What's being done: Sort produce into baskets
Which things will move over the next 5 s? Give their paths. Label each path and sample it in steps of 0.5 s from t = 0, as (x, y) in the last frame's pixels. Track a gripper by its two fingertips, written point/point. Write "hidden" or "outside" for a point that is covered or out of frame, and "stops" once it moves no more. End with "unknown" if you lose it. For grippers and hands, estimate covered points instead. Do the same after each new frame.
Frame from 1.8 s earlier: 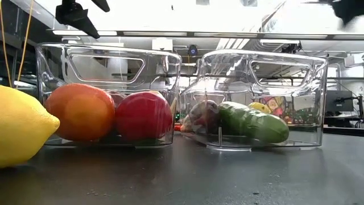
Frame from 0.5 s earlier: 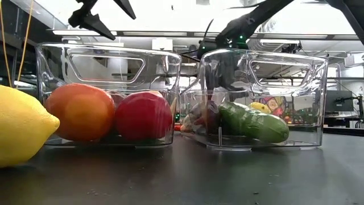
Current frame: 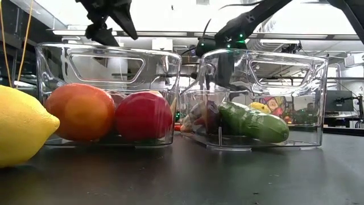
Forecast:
orange carrot: (196, 128) (196, 128) (196, 128) (216, 96) (241, 57) (251, 44) (275, 114) stops
left gripper: (120, 49)/(136, 39) (121, 56)/(135, 45) (122, 62)/(134, 51) (122, 65)/(134, 53) (122, 67)/(135, 54) (136, 52)/(160, 35) (138, 51)/(163, 40) (147, 102)/(164, 98) (148, 118)/(165, 116) (146, 104)/(165, 101) (143, 108)/(163, 105)
right gripper: (207, 123)/(230, 123) (208, 125)/(225, 125) (209, 127)/(220, 127) (220, 95)/(231, 95) (233, 54)/(245, 54) (231, 39)/(249, 42) (220, 27)/(233, 48) (222, 7)/(238, 29) (223, 6)/(239, 28) (224, 6)/(240, 28) (226, 4)/(242, 25)

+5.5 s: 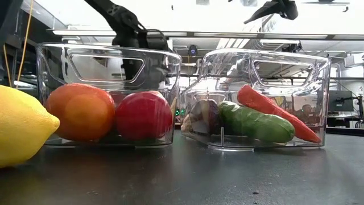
reddish sweet potato: hidden hidden hidden (184, 56) (222, 51) (227, 107) (229, 118) stops
left gripper: (140, 112)/(162, 109) (142, 123)/(160, 122) (147, 117)/(158, 116) (172, 64)/(180, 55) (202, 54)/(208, 47) (186, 66)/(194, 61) (158, 100)/(174, 97) (149, 120)/(167, 118) (149, 124)/(166, 123) (151, 118)/(160, 116) (153, 85)/(161, 81)
right gripper: (229, 1)/(244, 23) (228, 2)/(243, 24) (226, 7)/(241, 30) (233, 0)/(246, 16) (242, 0)/(254, 1) (242, 0)/(254, 1) (241, 0)/(253, 2) (240, 0)/(252, 4) (240, 0)/(253, 6) stops

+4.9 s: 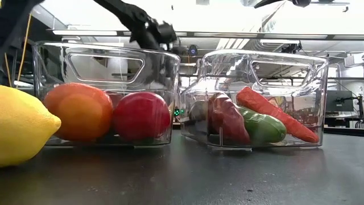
red strawberry: hidden hidden hidden hidden hidden hidden hidden hidden (132, 39) (127, 66) (121, 102)
left gripper: (151, 89)/(159, 86) (163, 69)/(171, 61) (176, 49)/(183, 35) (188, 30)/(196, 10) (182, 29)/(190, 10) (176, 28)/(185, 10) (171, 28)/(180, 10) outside outside outside (109, 2)/(121, 0)
right gripper: (242, 0)/(254, 7) outside outside outside outside outside outside outside (123, 26)/(134, 46) (165, 21)/(183, 43) (222, 16)/(248, 40)

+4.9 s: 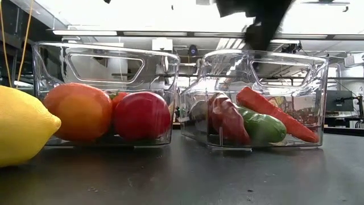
long green cucumber: hidden hidden hidden hidden (299, 27) (256, 55) (259, 97) stops
left gripper: (109, 2)/(121, 0) outside outside (138, 1)/(140, 0) (137, 3)/(138, 0) (133, 3)/(135, 0) (130, 1)/(131, 0) outside outside (8, 122)/(0, 120) (6, 132)/(0, 128)
right gripper: (222, 16)/(248, 40) outside outside outside (279, 12)/(300, 13) (234, 12)/(253, 26) (245, 16)/(256, 33) (267, 29)/(275, 38) (273, 32)/(277, 40) (271, 31)/(276, 39) (269, 32)/(276, 39)

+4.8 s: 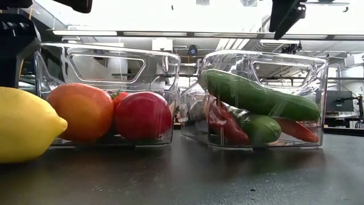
red strawberry: (122, 102) (124, 102) (124, 102) (124, 102) (124, 102) (124, 102) (124, 102) (124, 102) (124, 102) (122, 108) (122, 109)
yellow lemon: (26, 125) (11, 126) (10, 126) (10, 126) (10, 126) (9, 126) (4, 123) hidden (117, 2) (142, 76) (147, 91)
left gripper: (6, 132)/(0, 128) outside outside (69, 26)/(66, 14) (59, 71)/(62, 65) (43, 94)/(49, 94) (26, 156)/(0, 151) outside (131, 0)/(104, 0) (119, 9)/(122, 0) (108, 23)/(113, 15)
right gripper: (270, 32)/(276, 39) (268, 31)/(276, 39) (264, 29)/(272, 39) (264, 29)/(272, 39) (264, 30)/(273, 39) (262, 31)/(272, 39) (261, 31)/(273, 39) (262, 31)/(273, 39) (262, 31)/(274, 39) (290, 34)/(296, 39) outside

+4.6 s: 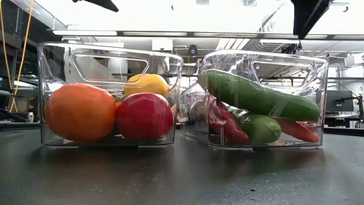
left gripper: (117, 11)/(125, 0) (106, 26)/(110, 19) (95, 41)/(94, 38) (93, 38)/(92, 36) (94, 48)/(92, 45) (85, 47)/(83, 44) stops
right gripper: (295, 35)/(301, 39) outside outside outside outside outside (299, 22)/(301, 25) (293, 33)/(295, 36) (289, 45)/(290, 48) (282, 49)/(283, 52) (282, 49)/(283, 52)

